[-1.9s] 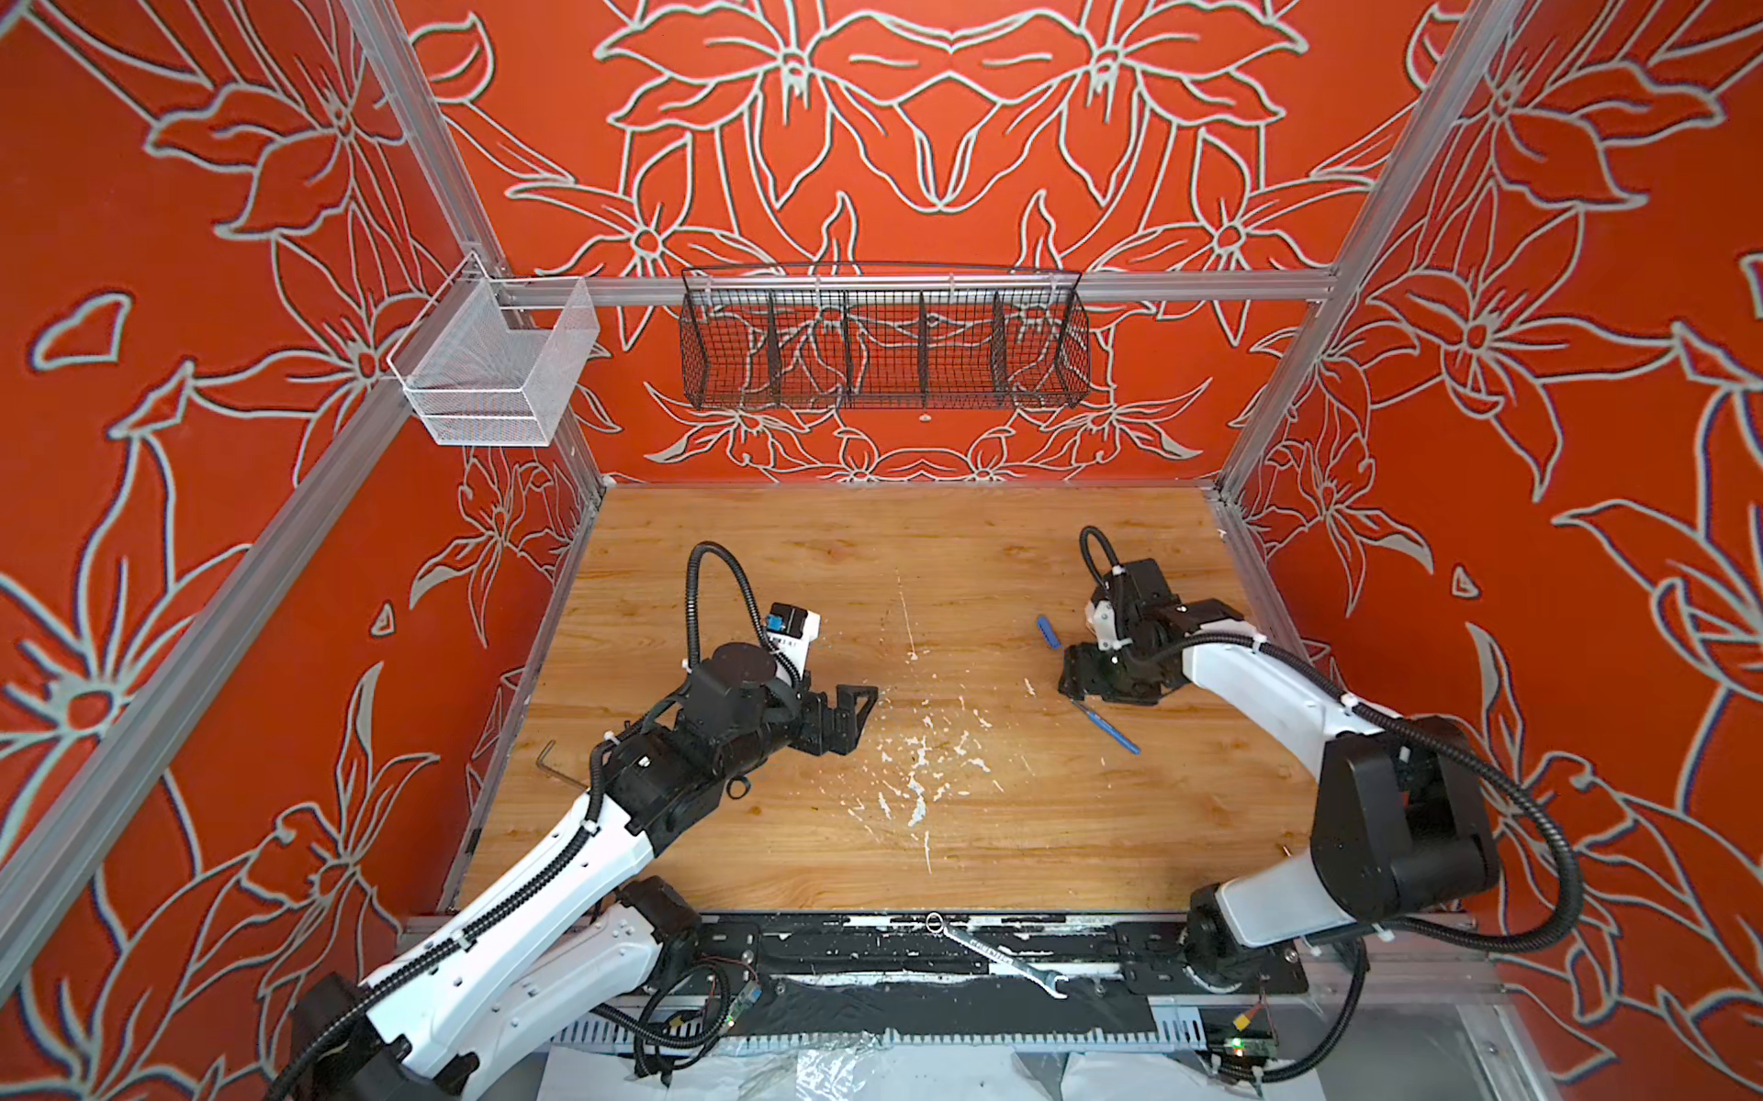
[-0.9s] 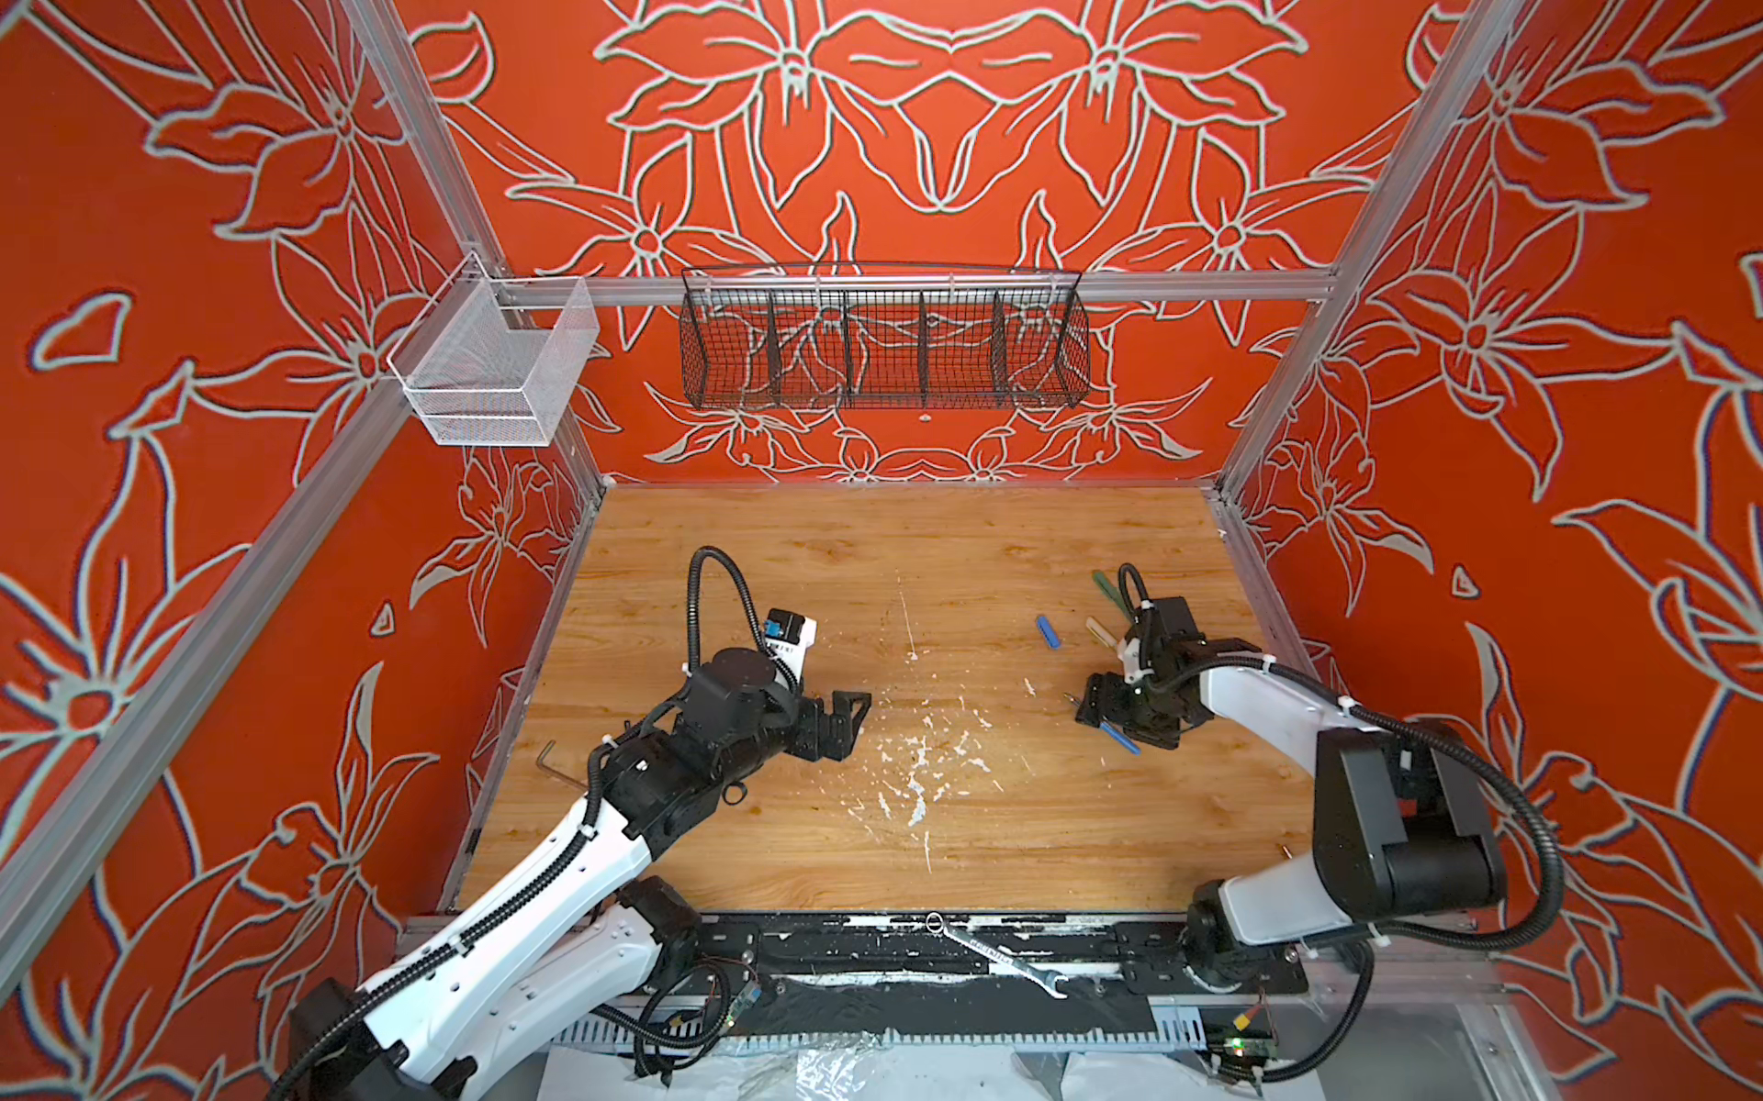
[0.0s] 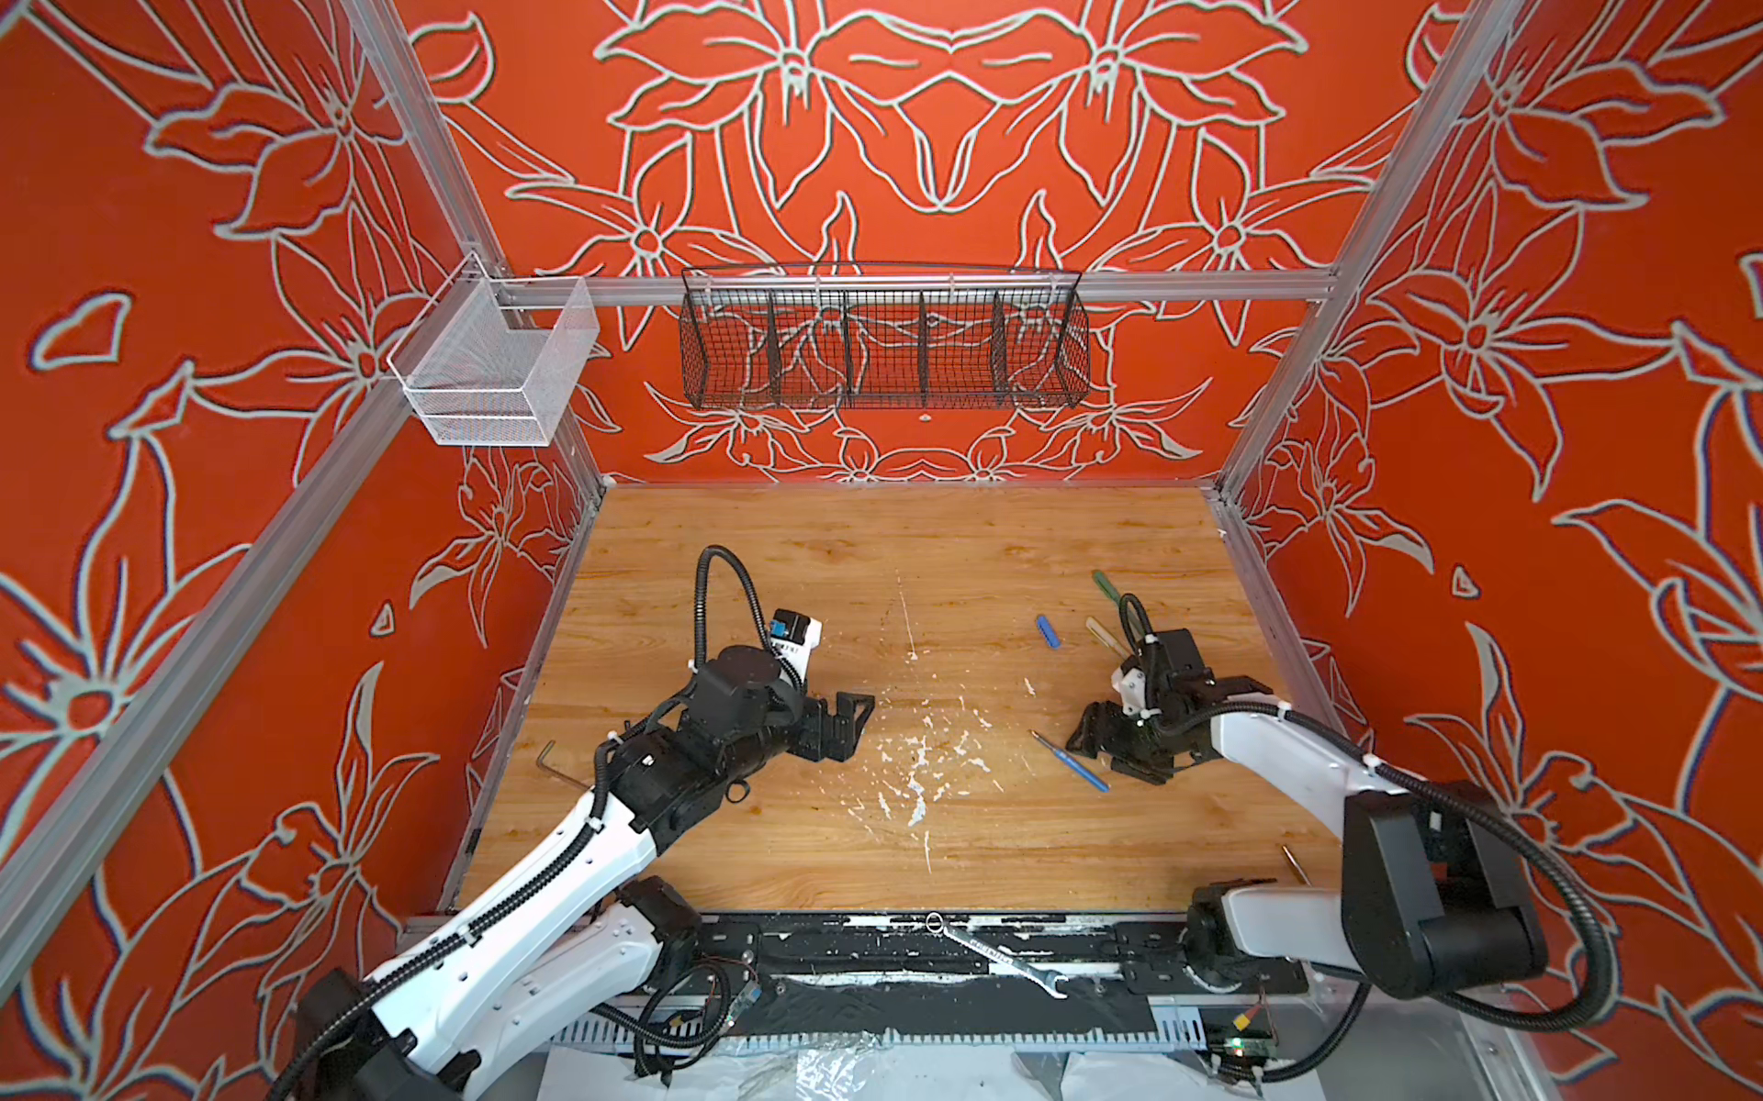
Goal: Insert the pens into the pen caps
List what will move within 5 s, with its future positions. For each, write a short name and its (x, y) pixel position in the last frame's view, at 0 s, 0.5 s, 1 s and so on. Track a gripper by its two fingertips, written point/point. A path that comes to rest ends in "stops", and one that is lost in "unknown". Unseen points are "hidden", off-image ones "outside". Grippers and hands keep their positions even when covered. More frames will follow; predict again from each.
blue pen: (1072, 760) (1066, 775) (1061, 790) (1050, 792) (1013, 747) (1001, 737) (995, 735) hidden (989, 738) hidden hidden
left gripper: (876, 699)/(859, 727) (880, 723)/(861, 753) (884, 746)/(862, 779) (877, 747)/(855, 782) (878, 751)/(859, 782) (890, 745)/(870, 777) (900, 737)/(881, 769) (928, 731)/(908, 761) (984, 749)/(961, 778) (1002, 768)/(977, 801) (1010, 765)/(985, 798)
right gripper: (1080, 727)/(1066, 749) (1055, 756)/(1065, 764) (1030, 784)/(1063, 779) (1030, 777)/(1055, 774) (1004, 736)/(1024, 738) (997, 745)/(1004, 757) (987, 755)/(983, 775) (998, 726)/(993, 746) (1055, 678)/(1052, 694) (1070, 681)/(1067, 698) (1076, 680)/(1074, 696)

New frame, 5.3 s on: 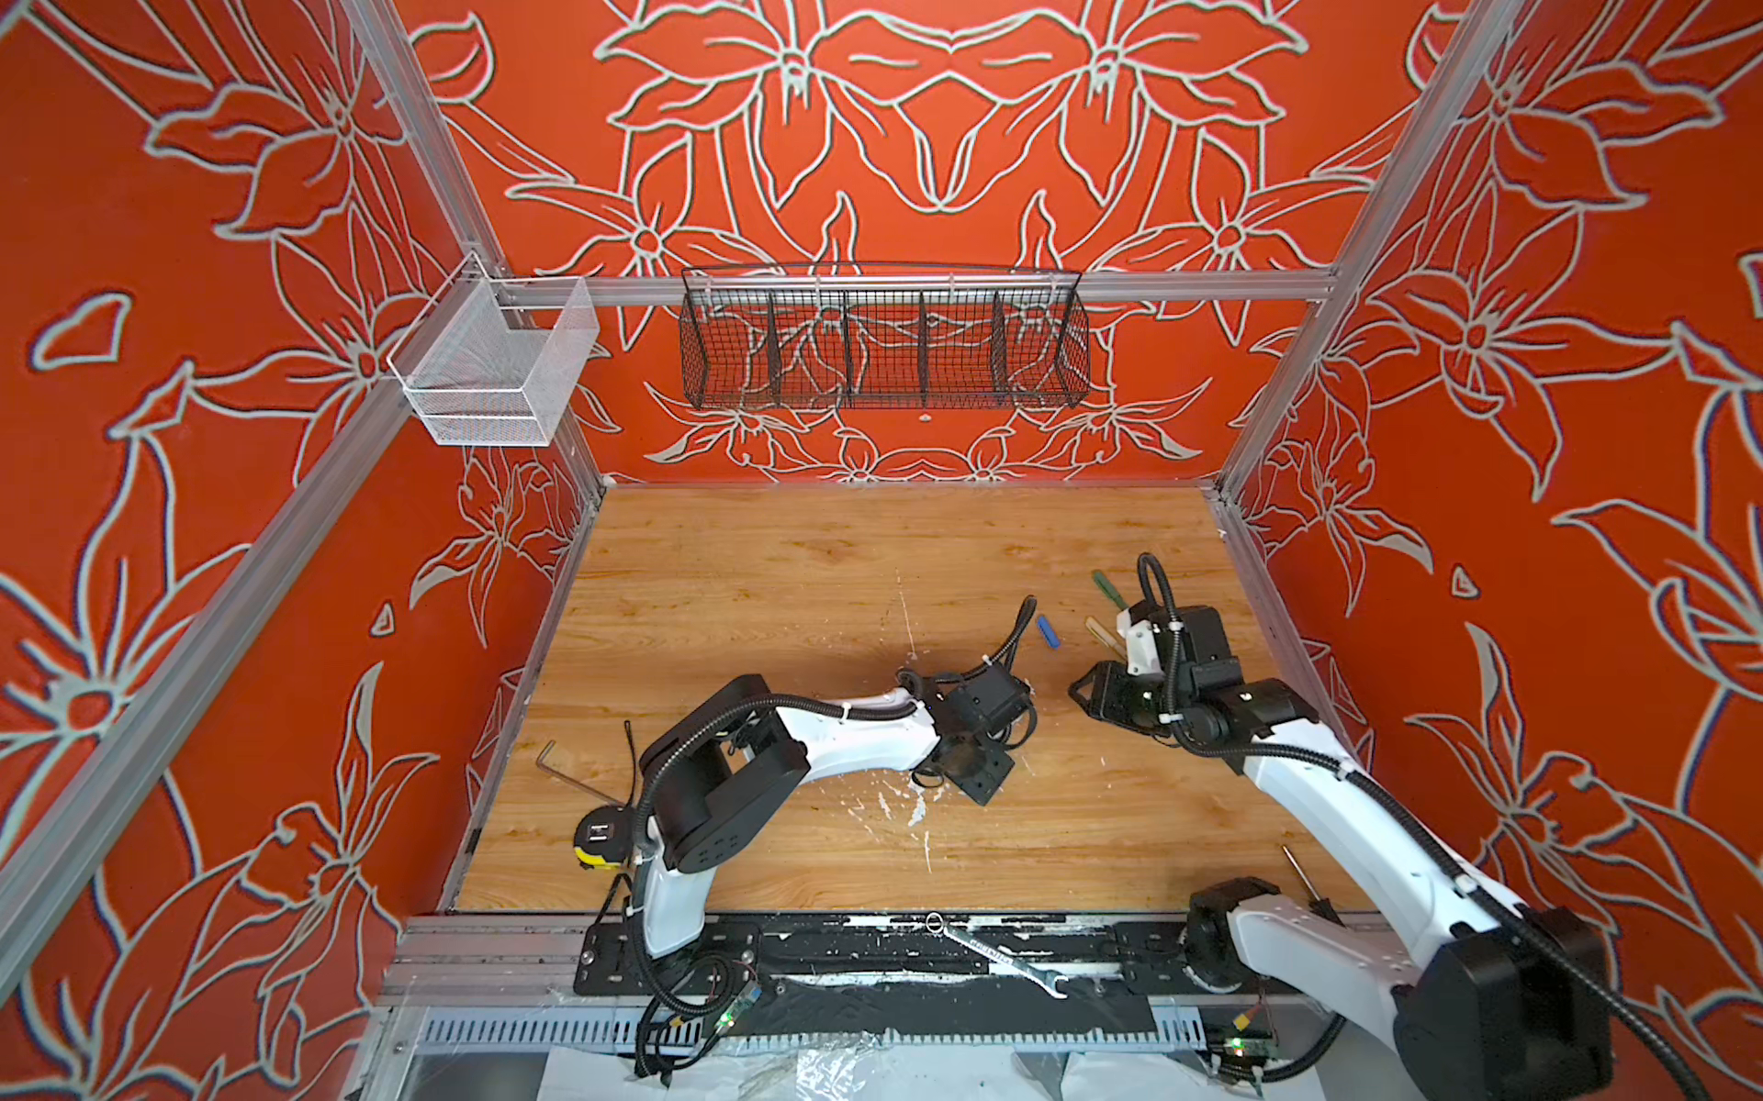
blue pen: hidden hidden hidden hidden hidden (981, 713) (928, 662) (911, 652) stops
left gripper: (1008, 765)/(983, 798) (1008, 764)/(983, 797) (1008, 762)/(983, 795) (1008, 765)/(983, 795) (1000, 771)/(975, 801) (970, 738)/(953, 757) (915, 701)/(914, 713) (897, 691)/(902, 702) stops
right gripper: (1074, 680)/(1074, 696) (1074, 674)/(1073, 691) (1074, 669)/(1072, 685) (1069, 639)/(1066, 655) (1063, 617)/(1061, 633) (1061, 611)/(1058, 630) (1056, 606)/(1051, 626) (1035, 614)/(1054, 623) (1036, 621)/(1061, 621) stops

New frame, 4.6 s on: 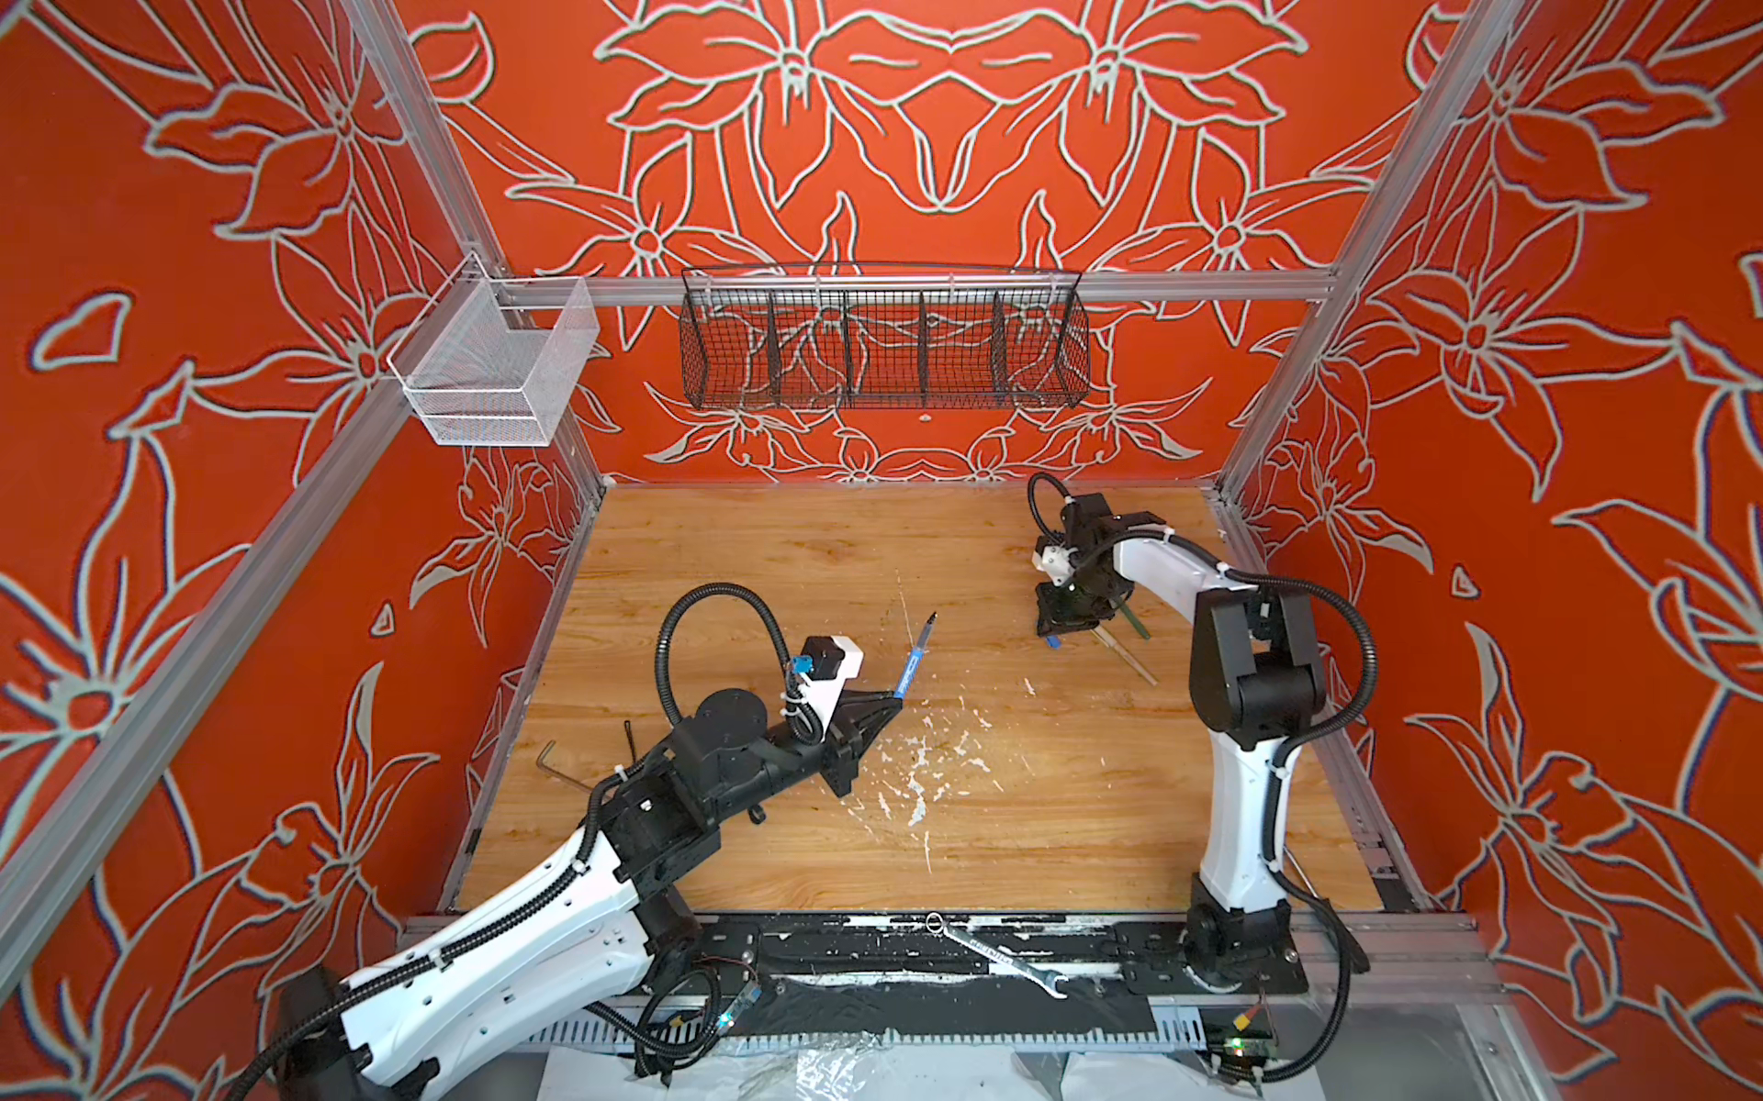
blue pen: (915, 655) (915, 653) (915, 651) (912, 650) (926, 666) (942, 684) (938, 678) (928, 661) (921, 655) stops
blue pen cap: (1050, 633) (1046, 634) (1043, 635) (1044, 631) (1029, 604) (1012, 573) (1009, 572) (1002, 584) (981, 586) (959, 575) (951, 573)
right gripper: (1039, 630)/(1061, 628) (1036, 631)/(1057, 630) (1034, 633)/(1054, 632) (1038, 631)/(1055, 629) (1027, 603)/(1034, 606) (1014, 571)/(1010, 580) (1012, 570)/(1006, 581) (1004, 584)/(999, 595) (987, 583)/(978, 594) (964, 573)/(956, 584) (957, 570)/(951, 581)

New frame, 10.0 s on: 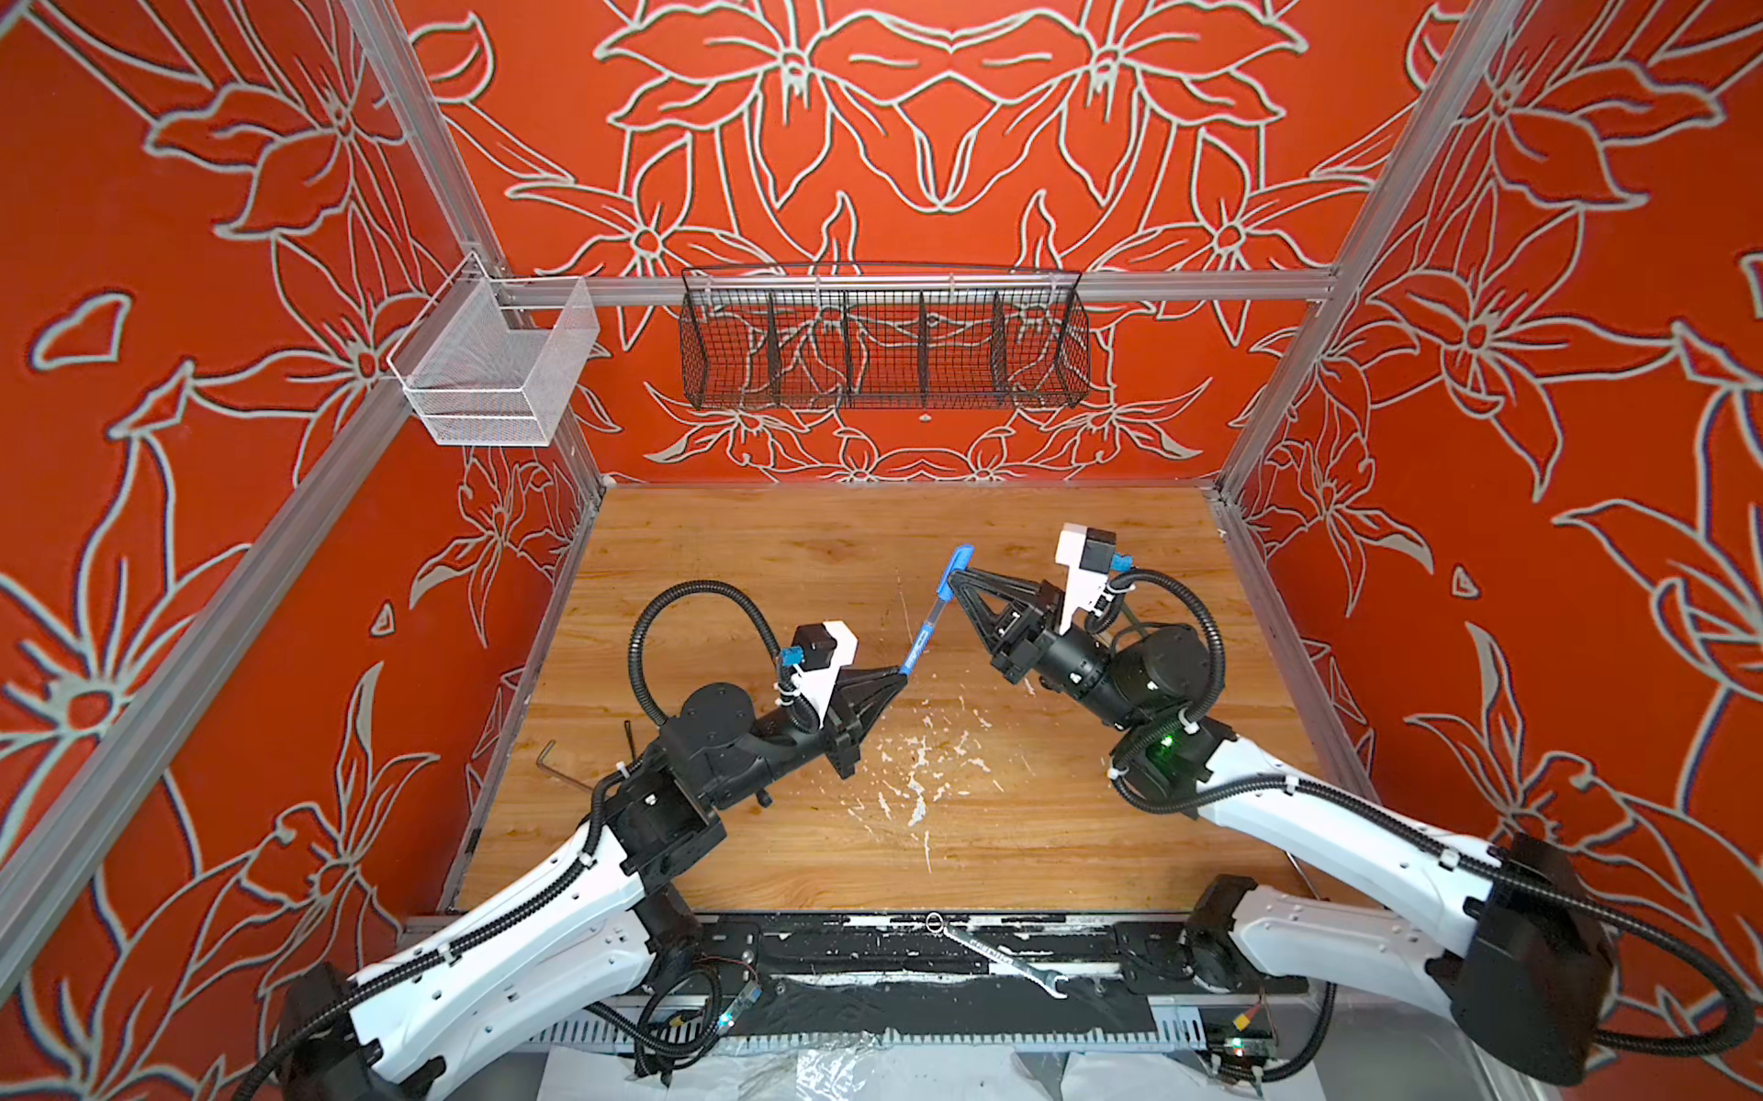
blue pen: (920, 639) (923, 639) (921, 641) (915, 647) (905, 656) (896, 665) (888, 672) stops
blue pen cap: (953, 573) (961, 575) (955, 575) (968, 591) (994, 617) (1014, 639) hidden hidden (1000, 754) hidden hidden
left gripper: (901, 666)/(909, 677) (901, 666)/(909, 680) (899, 670)/(907, 682) (891, 678)/(899, 690) (880, 690)/(888, 703) (869, 701)/(876, 714) (863, 707)/(869, 718) stops
right gripper: (959, 570)/(950, 581) (967, 570)/(959, 581) (961, 572)/(953, 583) (972, 588)/(966, 600) (995, 615)/(991, 628) (1010, 652)/(1009, 668) (995, 719)/(998, 746) (986, 736)/(994, 758) (985, 740)/(1000, 753) (983, 739)/(1001, 749) (983, 756)/(1005, 762)

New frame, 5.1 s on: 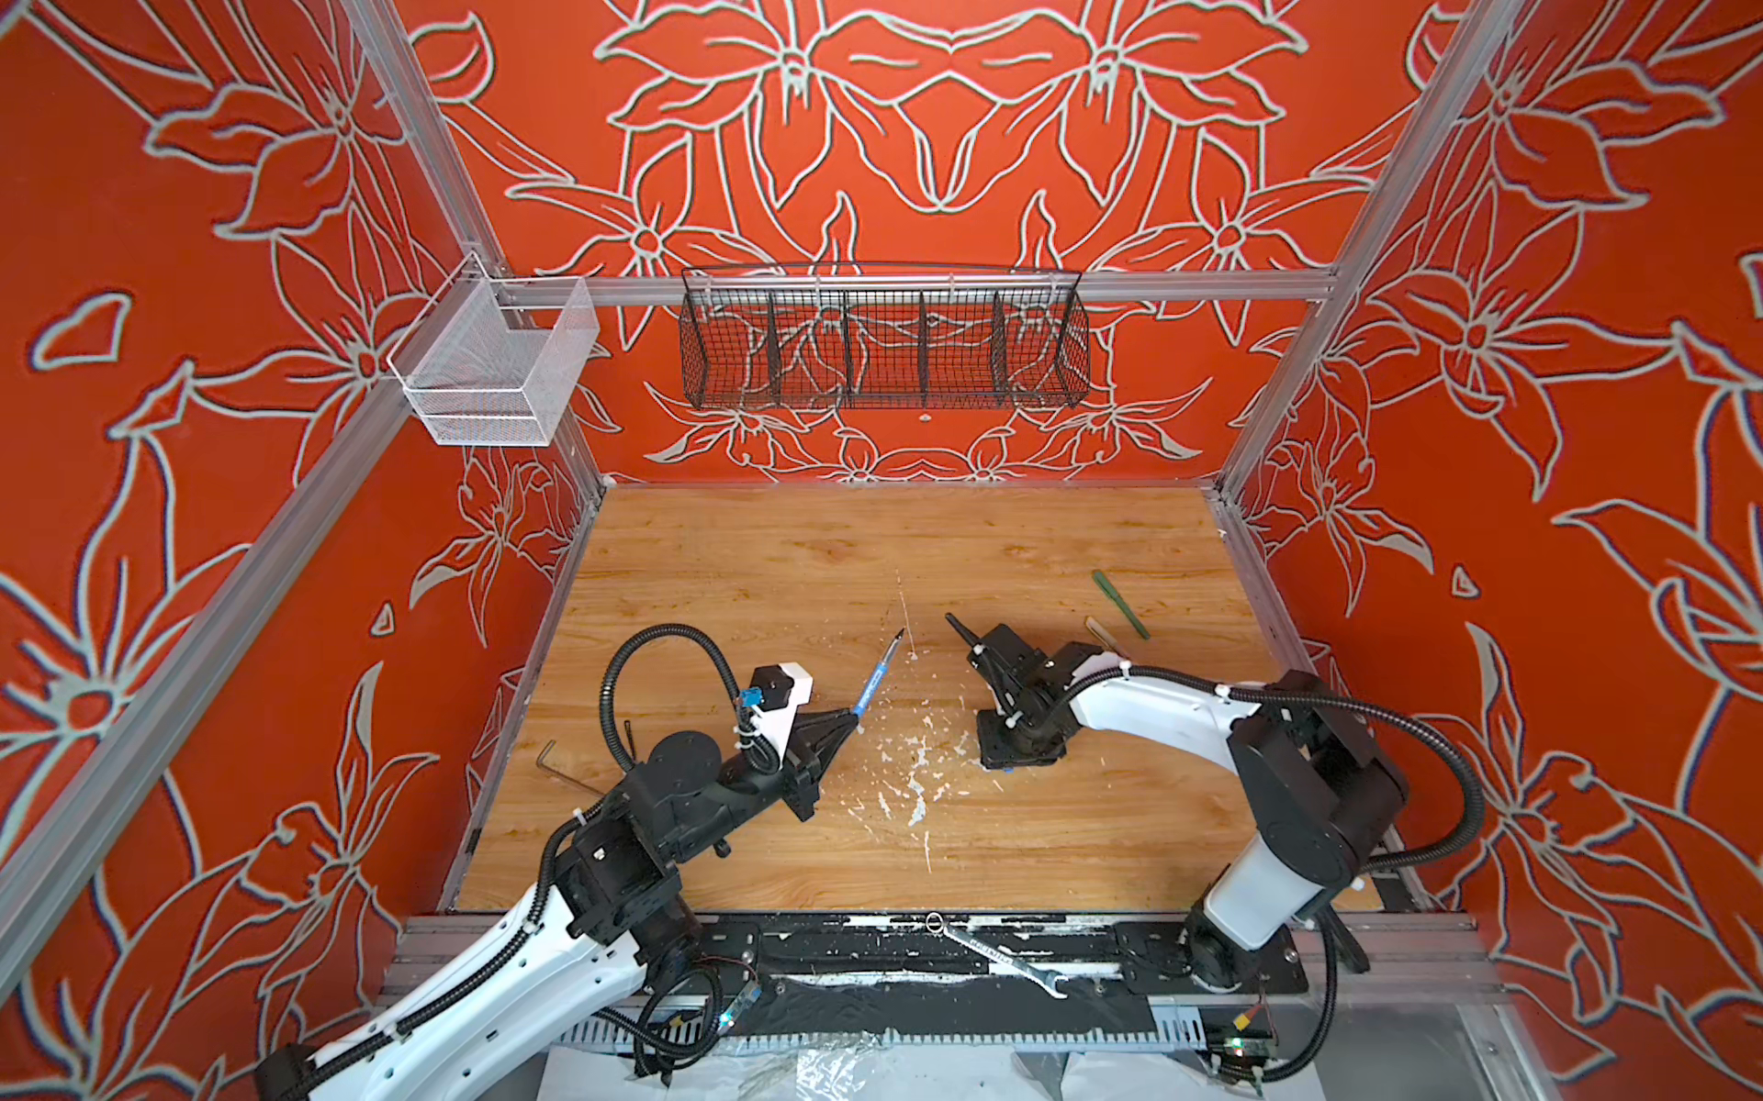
blue pen: (879, 674) (881, 674) (879, 672) (898, 687) (920, 704) (862, 666) (862, 666) (862, 666) hidden hidden hidden
left gripper: (851, 707)/(859, 721) (854, 707)/(859, 721) (851, 708)/(857, 719) (852, 710)/(859, 721) (853, 710)/(856, 720) (851, 710)/(854, 718) (854, 688)/(871, 707) (871, 664)/(886, 685) (854, 688)/(887, 691) stops
right gripper: (983, 760)/(1005, 765) (983, 735)/(1005, 735) (988, 739)/(1011, 739) (986, 746)/(1011, 743) (987, 744)/(1011, 741) (989, 740)/(1011, 738) (983, 720)/(1002, 726) (987, 717)/(1003, 727) (993, 723)/(1008, 735) stops

